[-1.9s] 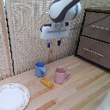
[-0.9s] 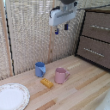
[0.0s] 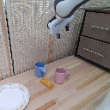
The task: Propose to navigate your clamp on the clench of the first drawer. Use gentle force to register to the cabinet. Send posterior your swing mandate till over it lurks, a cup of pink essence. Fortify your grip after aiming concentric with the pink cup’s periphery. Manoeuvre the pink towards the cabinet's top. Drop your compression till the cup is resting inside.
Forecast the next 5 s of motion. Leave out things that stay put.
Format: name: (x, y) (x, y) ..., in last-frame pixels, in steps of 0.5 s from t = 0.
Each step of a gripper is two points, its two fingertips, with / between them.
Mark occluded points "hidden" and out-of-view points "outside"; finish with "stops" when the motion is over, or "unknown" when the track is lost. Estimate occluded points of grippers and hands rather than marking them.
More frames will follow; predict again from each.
gripper: (67, 30)/(59, 37) (68, 30)/(61, 38) (72, 29)/(66, 38) (78, 27)/(72, 37) (80, 25)/(76, 36) (83, 24)/(79, 35) (89, 23)/(85, 34) (98, 23)/(94, 33) (105, 24)/(101, 34) (102, 27)/(98, 35) (101, 27)/(100, 29)

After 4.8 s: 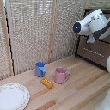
brown fabric top drawer: (98, 26) (97, 27) (95, 28) (94, 30) (93, 31) stops
gripper: (102, 27)/(99, 33) (100, 28)/(100, 29) (97, 29)/(96, 30) (92, 31)/(92, 33) (90, 32)/(89, 34) (90, 26)/(88, 34) (89, 23)/(84, 34) (86, 26)/(80, 37) (83, 31)/(75, 41) (79, 36)/(70, 44) (76, 41)/(66, 48)

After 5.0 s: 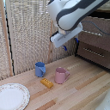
pink cup: (61, 75) (61, 75) (61, 75) (61, 75) (61, 75) (60, 75) (60, 73) (63, 68) (65, 61) (69, 53) (73, 45)
gripper: (75, 42)/(66, 48) (73, 51)/(65, 56) (71, 59)/(63, 64) (70, 66)/(62, 71) (69, 69)/(62, 74) (64, 71)/(61, 73) (62, 72)/(62, 72) (66, 65)/(66, 65) (69, 58)/(69, 59) (73, 51)/(72, 51) (78, 43)/(78, 43)

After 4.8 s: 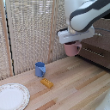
pink cup: (72, 48) (74, 42) (75, 35) (73, 25) (73, 15) (77, 7) (83, 1) (93, 0) (99, 1) (102, 3) hidden
gripper: (76, 46)/(76, 46) (80, 40)/(79, 40) (80, 34)/(80, 34) (78, 25)/(78, 25) (78, 14)/(77, 14) (81, 2)/(80, 2) outside outside outside outside outside

